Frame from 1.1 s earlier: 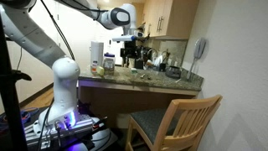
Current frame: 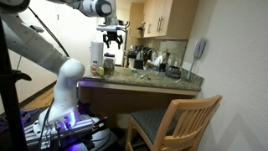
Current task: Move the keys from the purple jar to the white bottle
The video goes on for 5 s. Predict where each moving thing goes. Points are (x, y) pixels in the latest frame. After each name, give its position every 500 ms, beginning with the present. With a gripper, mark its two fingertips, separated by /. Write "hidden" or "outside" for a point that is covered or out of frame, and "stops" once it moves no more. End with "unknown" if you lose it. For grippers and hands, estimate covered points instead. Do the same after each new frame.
keys: (108, 54) (108, 54) (108, 54) (108, 54) (108, 54) (108, 54) (109, 54) (109, 54) (109, 53) (107, 49) (105, 46)
gripper: (119, 49)/(109, 48) (113, 56)/(104, 54) (110, 51)/(102, 49) (110, 50)/(102, 48) (110, 52)/(102, 50) (110, 52)/(102, 50) (111, 53)/(103, 52) (112, 54)/(105, 52) (111, 53)/(107, 53) (110, 53)/(109, 53) (107, 43)/(106, 42)

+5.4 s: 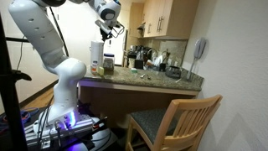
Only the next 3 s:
keys: (103, 43) (99, 51) (94, 56) (94, 59) (95, 61) stops
gripper: (104, 41)/(103, 40) (100, 49)/(99, 48) (94, 55)/(93, 54) (93, 56)/(92, 56) (96, 60)/(95, 59) (97, 62)/(95, 60) (100, 63)/(93, 60)

